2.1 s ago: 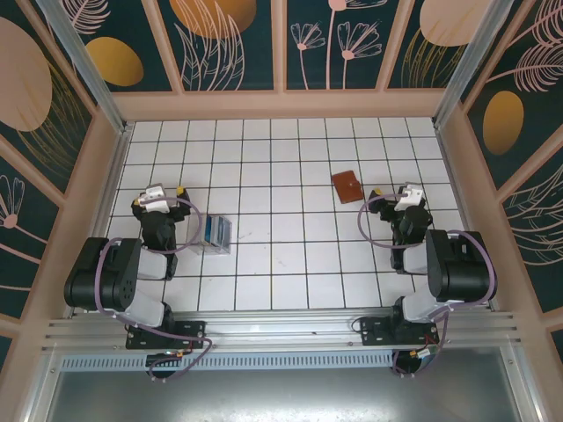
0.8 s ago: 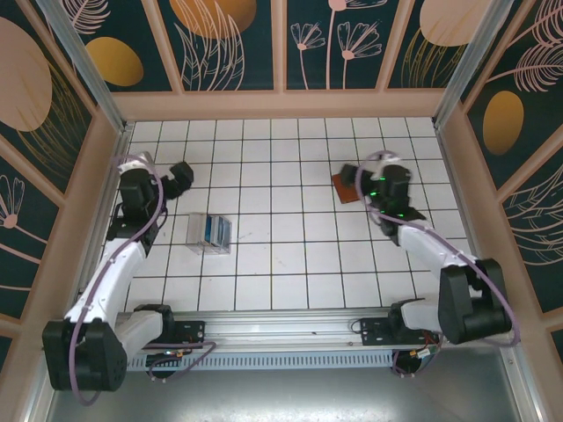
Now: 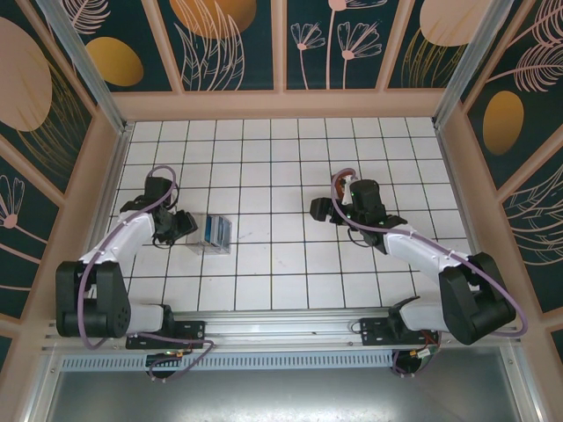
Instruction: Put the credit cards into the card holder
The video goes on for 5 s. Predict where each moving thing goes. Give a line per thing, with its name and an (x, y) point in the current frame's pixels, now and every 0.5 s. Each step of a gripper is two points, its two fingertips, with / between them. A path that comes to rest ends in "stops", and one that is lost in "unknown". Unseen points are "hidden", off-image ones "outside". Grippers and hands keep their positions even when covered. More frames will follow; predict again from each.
clear plastic box of credit cards: (209, 234) (227, 222) (269, 190) (282, 183) stops
brown leather card holder: (347, 186) (347, 186) (347, 186) (347, 186) (337, 188) (303, 220) (283, 222) (276, 215) stops
robot's left gripper: (180, 235)/(192, 229) (203, 225)/(203, 225) (252, 187)/(253, 187) (262, 176)/(270, 172) (230, 175)/(245, 170) (255, 216)/(266, 212) (263, 217)/(273, 211) (267, 211)/(271, 209) (269, 207)/(272, 206) (272, 210)/(275, 209) (272, 211)/(274, 210)
robot's right gripper: (314, 205)/(338, 208) (319, 189)/(344, 193) (352, 181)/(377, 188) (338, 184)/(365, 184) (336, 193)/(353, 192) (302, 235)/(318, 233) (278, 234)/(292, 233) (267, 228)/(280, 227) (284, 218)/(302, 213) (280, 216)/(296, 211) (277, 215)/(287, 212)

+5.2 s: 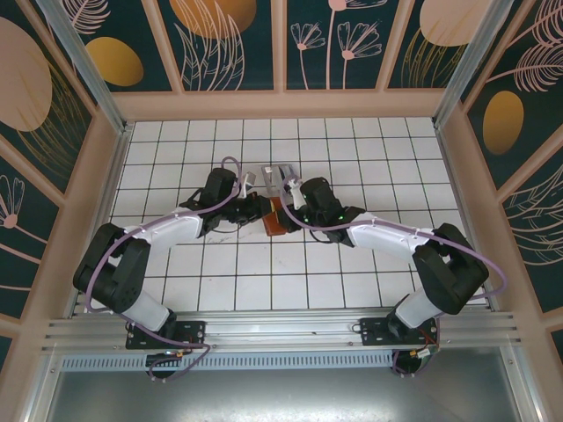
brown leather card holder: (275, 216) (293, 223) (297, 229) (292, 232) (286, 234) (282, 236) stops
robot's left gripper: (272, 210)/(274, 209) (272, 212)/(277, 209) (269, 223)/(278, 219) (270, 223)/(280, 218) (270, 224)/(280, 218) (275, 220)/(276, 220) (271, 220)/(272, 220) (271, 221)/(271, 221) stops
robot's right gripper: (280, 213)/(282, 212) (305, 213)/(305, 213) (307, 220)/(307, 220) (297, 220)/(297, 220) (288, 224)/(288, 224) (284, 224)/(285, 224) (302, 218)/(307, 218) (290, 227)/(306, 224) (288, 242)/(295, 242) stops

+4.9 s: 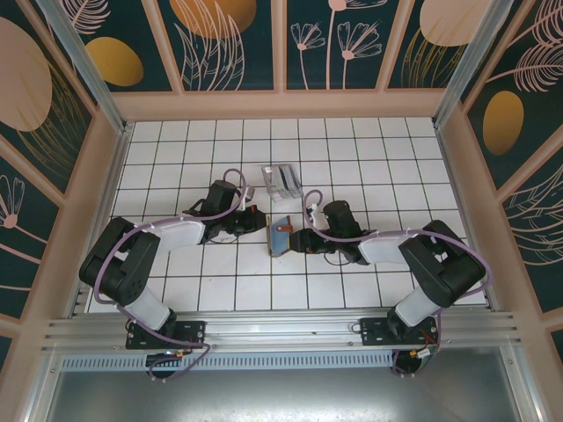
robot's right gripper: (287, 243)/(292, 243) (287, 241)/(289, 241) (288, 241)/(289, 241) (284, 238)/(290, 238) (277, 237)/(288, 238) (267, 239)/(282, 239) (265, 239)/(281, 239) (268, 239)/(280, 239) (269, 239)/(281, 239) (272, 241)/(283, 241) (274, 241)/(284, 242)

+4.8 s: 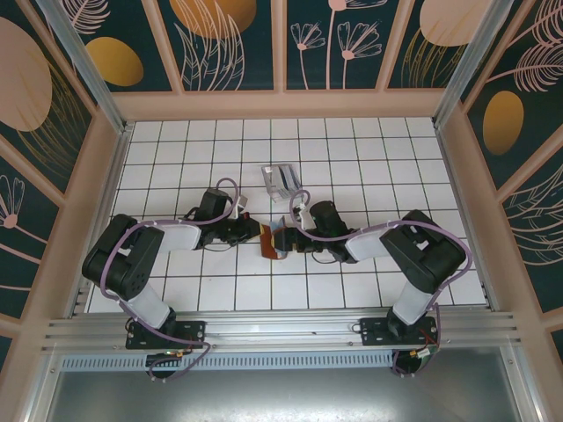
robot's left gripper: (262, 231)/(263, 231) (262, 232)/(262, 232) (262, 229)/(268, 225) (266, 227)/(272, 223) (266, 222)/(267, 221) stops
robot's right gripper: (272, 241)/(284, 242) (274, 241)/(285, 241) (276, 241)/(281, 242) (275, 242)/(279, 242) (274, 240)/(279, 240) (275, 238)/(278, 238) (269, 237)/(284, 239) (264, 234)/(280, 238) (262, 236)/(274, 239) (264, 236)/(270, 237) (273, 238)/(275, 238)

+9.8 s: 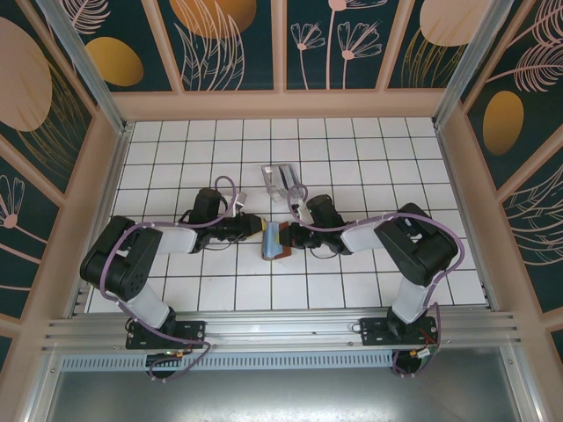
robot's right gripper: (278, 239)/(279, 240) (278, 240)/(279, 240) (278, 240)/(279, 240) (278, 240)/(279, 240) (277, 240)/(279, 240) (276, 239)/(282, 240) (282, 231)/(296, 232) (267, 232)/(289, 234) (256, 233)/(277, 235) (262, 239)/(277, 240) (270, 239)/(278, 240)

